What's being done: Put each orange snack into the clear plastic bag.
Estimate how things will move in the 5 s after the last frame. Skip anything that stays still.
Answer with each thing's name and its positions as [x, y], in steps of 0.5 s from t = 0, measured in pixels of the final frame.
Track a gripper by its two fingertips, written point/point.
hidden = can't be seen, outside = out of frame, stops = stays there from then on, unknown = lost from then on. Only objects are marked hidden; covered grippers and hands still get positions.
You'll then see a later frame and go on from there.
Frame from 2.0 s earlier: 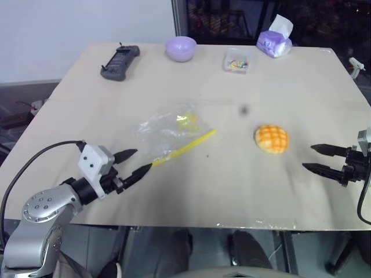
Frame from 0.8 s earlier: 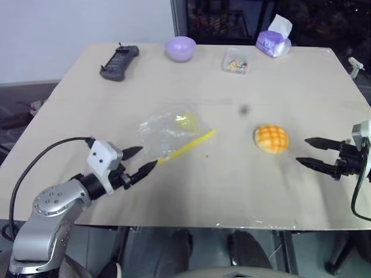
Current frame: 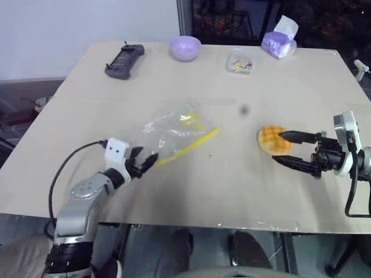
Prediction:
clear plastic bag with yellow zipper: [179, 131] [181, 131] [190, 129] [200, 125] [202, 119] [203, 119] [203, 122] [204, 124] [205, 119] [203, 114] [198, 104]
left gripper: [144, 147]/[158, 153] [151, 139]/[166, 138] [165, 132]/[167, 133] [178, 121]/[180, 122] [186, 109]/[188, 111] [183, 111]/[184, 112] [180, 115]/[181, 116] [180, 119]/[181, 120] [175, 104]/[177, 105] [176, 93]/[181, 98] [191, 119]/[195, 126]
right gripper: [278, 134]/[271, 157] [279, 134]/[272, 157] [280, 133]/[272, 155] [264, 128]/[255, 149] [227, 117]/[217, 138] [228, 119]/[230, 125] [228, 118]/[231, 125] [230, 118]/[233, 125] [233, 120]/[236, 126] [232, 113]/[232, 118] [227, 105]/[226, 109]

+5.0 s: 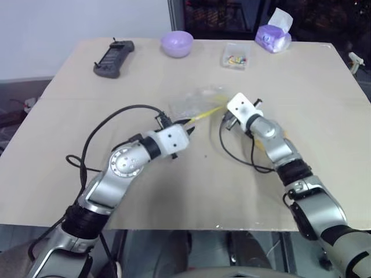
clear plastic bag with yellow zipper: [198, 104] [197, 105] [198, 105] [198, 105] [201, 105] [205, 106] [203, 106] [204, 105] [208, 106] stops
left gripper: [191, 119]/[195, 126] [186, 115]/[194, 128] [184, 113]/[193, 130] [189, 118]/[192, 122] [191, 118]/[192, 121] [192, 119]/[193, 122] stops
right gripper: [227, 105]/[226, 109] [227, 105]/[225, 109] [227, 105]/[225, 109] [226, 105]/[225, 109] [225, 102]/[221, 110] [222, 99]/[214, 112] [213, 104]/[205, 117] [216, 102]/[208, 114] [230, 101]/[221, 113] [233, 107]/[227, 117] [229, 111]/[226, 116]

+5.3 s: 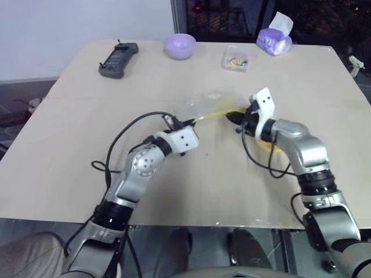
clear plastic bag with yellow zipper: [212, 105] [211, 105] [210, 107] [210, 107] [216, 106] [220, 105] [220, 105] [221, 105] [221, 105] stops
round orange bun: [272, 139] [272, 139] [272, 139] [272, 139] [272, 139] [270, 138] [266, 137] [267, 127] [268, 120] [256, 118] [245, 120]
left gripper: [194, 119]/[195, 122] [195, 119]/[196, 122] [199, 116]/[201, 120] [203, 116]/[204, 119] [202, 116]/[203, 119] [201, 115]/[202, 119] [201, 115]/[202, 119] [201, 115]/[203, 119] [202, 115]/[203, 119] [203, 115]/[204, 119] [206, 116]/[208, 119]
right gripper: [227, 114]/[225, 116] [224, 114]/[223, 116] [221, 113]/[220, 115] [221, 102]/[218, 117] [254, 107]/[242, 124] [279, 120]/[262, 133] [277, 133]/[263, 142] [278, 123]/[268, 133] [279, 118]/[272, 125] [267, 116]/[261, 122] [256, 118]/[249, 123]

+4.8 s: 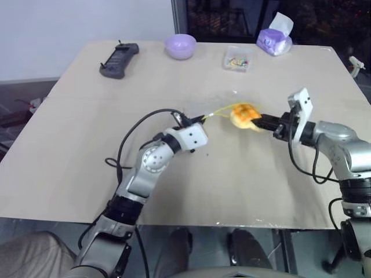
clear plastic bag with yellow zipper: [221, 106] [219, 109] [222, 110] [225, 112] [228, 112] [232, 104] [234, 105] [235, 107] [237, 108] stops
round orange bun: [246, 117] [234, 113] [229, 112] [230, 115] [231, 116] [230, 104] [233, 107] [236, 110] [238, 112] stops
left gripper: [204, 115]/[205, 119] [211, 119]/[212, 122] [212, 120]/[214, 124] [212, 120]/[213, 123] [211, 119]/[212, 122] [204, 100]/[205, 104] [208, 100]/[210, 104] [212, 100]/[214, 104] [217, 101]/[218, 105] stops
right gripper: [257, 115]/[251, 120] [244, 112]/[238, 117] [247, 109]/[241, 116] [259, 108]/[254, 121] [264, 105]/[261, 118] [263, 99]/[262, 103] [249, 96]/[248, 105] [236, 94]/[234, 108] [223, 91]/[220, 109] [222, 95]/[220, 108] [221, 99]/[220, 107]

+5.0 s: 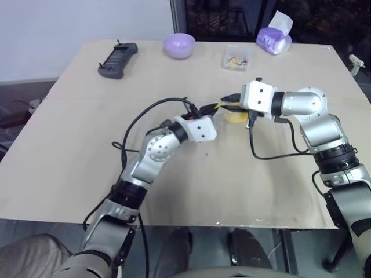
clear plastic bag with yellow zipper: [237, 111] [238, 110] [238, 108] [240, 107] [241, 105] [243, 103] [238, 103] [233, 106] [232, 109] stops
round orange bun: [238, 112] [239, 112] [240, 112] [242, 111] [245, 110] [248, 110] [244, 112] [237, 114] stops
left gripper: [217, 103]/[219, 107] [217, 99]/[218, 104] [217, 94]/[218, 99] [214, 87]/[216, 94] [203, 74]/[210, 84] [197, 68]/[208, 84] [205, 79]/[214, 95] [207, 79]/[216, 95] [208, 76]/[217, 93] [210, 81]/[218, 97] [211, 84]/[219, 101]
right gripper: [221, 99]/[220, 107] [224, 97]/[223, 104] [228, 94]/[227, 100] [234, 91]/[234, 96] [241, 88]/[240, 94] [242, 83]/[241, 88] [236, 82]/[235, 87] [227, 87]/[226, 93] [225, 95]/[225, 100] [225, 95]/[224, 101] [226, 98]/[225, 103]

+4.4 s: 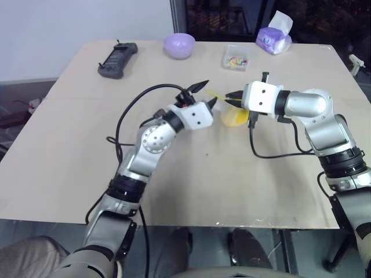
left gripper: [209, 80]/[217, 97] [211, 84]/[219, 100] [213, 87]/[220, 103] [215, 93]/[218, 101] [216, 95]/[217, 99] [213, 104]/[214, 108] [213, 107]/[214, 111] [214, 110]/[215, 114] [213, 108]/[214, 112] [209, 99]/[210, 104] [202, 93]/[203, 98]
right gripper: [225, 95]/[224, 100] [225, 97]/[225, 103] [226, 100]/[225, 105] [226, 100]/[225, 105] [227, 88]/[225, 116] [228, 86]/[224, 113] [229, 93]/[226, 115] [226, 103]/[225, 115] [226, 106]/[226, 111] [232, 103]/[232, 108] [244, 100]/[244, 104]

